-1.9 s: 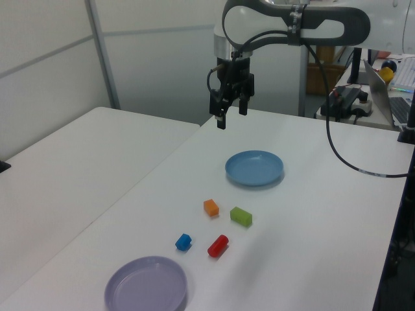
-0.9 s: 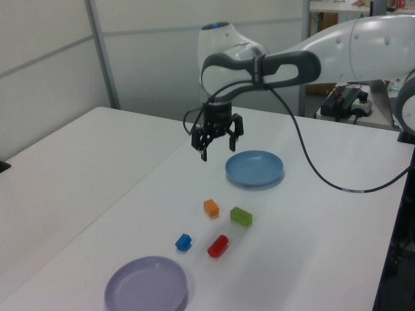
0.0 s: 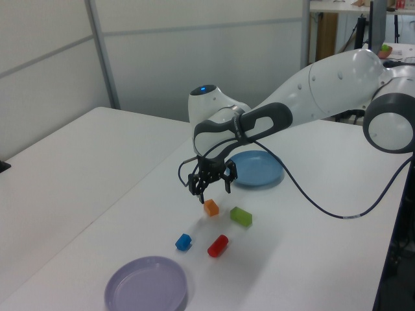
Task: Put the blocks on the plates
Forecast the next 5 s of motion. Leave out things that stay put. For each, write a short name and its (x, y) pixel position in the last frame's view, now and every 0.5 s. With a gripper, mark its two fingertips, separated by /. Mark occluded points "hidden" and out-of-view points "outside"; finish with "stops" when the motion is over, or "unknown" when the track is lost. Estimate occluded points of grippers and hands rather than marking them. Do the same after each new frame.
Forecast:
orange block: (211, 208) (211, 208) (215, 206) (219, 173) (245, 154) (248, 172) (252, 170) stops
green block: (241, 216) (241, 216) (241, 216) (241, 216) (241, 216) (241, 216) (241, 216) (241, 216) (241, 216) (239, 207) (256, 165)
gripper: (228, 193)/(204, 202) (224, 202)/(207, 209) (221, 206)/(211, 210) (220, 184)/(211, 187) (249, 154)/(241, 157) (254, 165)/(243, 169) (257, 161)/(236, 172) (246, 188)/(228, 202) (247, 210)/(236, 222) (242, 208)/(237, 214) (260, 165)/(253, 170)

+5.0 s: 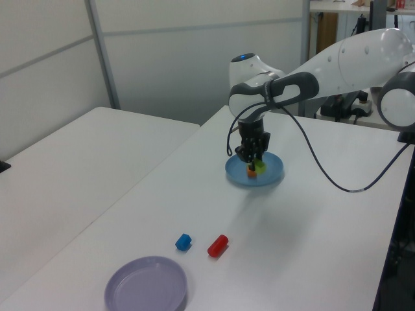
green block: (256, 165) (261, 166) (259, 171) (258, 174) (258, 174) (258, 174) (258, 174) (258, 174) (258, 174) hidden hidden
blue block: (184, 242) (184, 242) (184, 242) (184, 242) (184, 242) (184, 242) (184, 242) (180, 236) (168, 238) (159, 262) (163, 273)
gripper: (260, 165)/(253, 170) (264, 166)/(258, 170) (262, 161)/(248, 169) (248, 164)/(230, 175) (206, 199)/(187, 214) (194, 222)/(179, 242) (190, 234)/(179, 248) (184, 235)/(178, 243) (170, 240)/(162, 249) (159, 265)/(152, 277) (163, 261)/(144, 287)

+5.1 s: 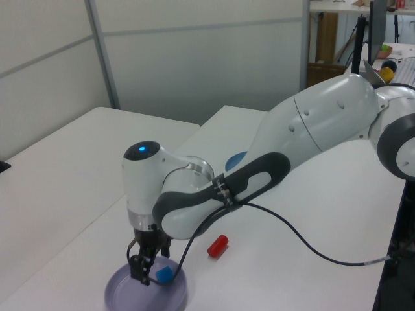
red cylinder block: (218, 246) (218, 246) (218, 246) (219, 246) (219, 244) (210, 231) (165, 246) (151, 273) (147, 274) stops
gripper: (164, 258)/(145, 283) (203, 213)/(187, 235) (214, 228)/(204, 251) (226, 234)/(217, 258) (228, 237)/(220, 254) (220, 225)/(212, 242) (175, 237)/(166, 256) (158, 265)/(147, 285) (156, 250)/(138, 277) (204, 184)/(184, 208) (242, 138)/(222, 157)

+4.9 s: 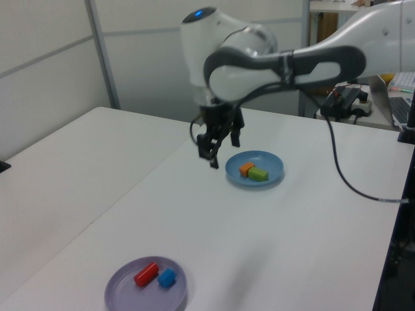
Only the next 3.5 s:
gripper: (235, 147)/(215, 168) (259, 125)/(237, 140) (257, 129)/(237, 143) (257, 129)/(236, 144) (254, 129)/(237, 145) (249, 117)/(232, 132) (249, 111)/(232, 126) (249, 112)/(231, 126)

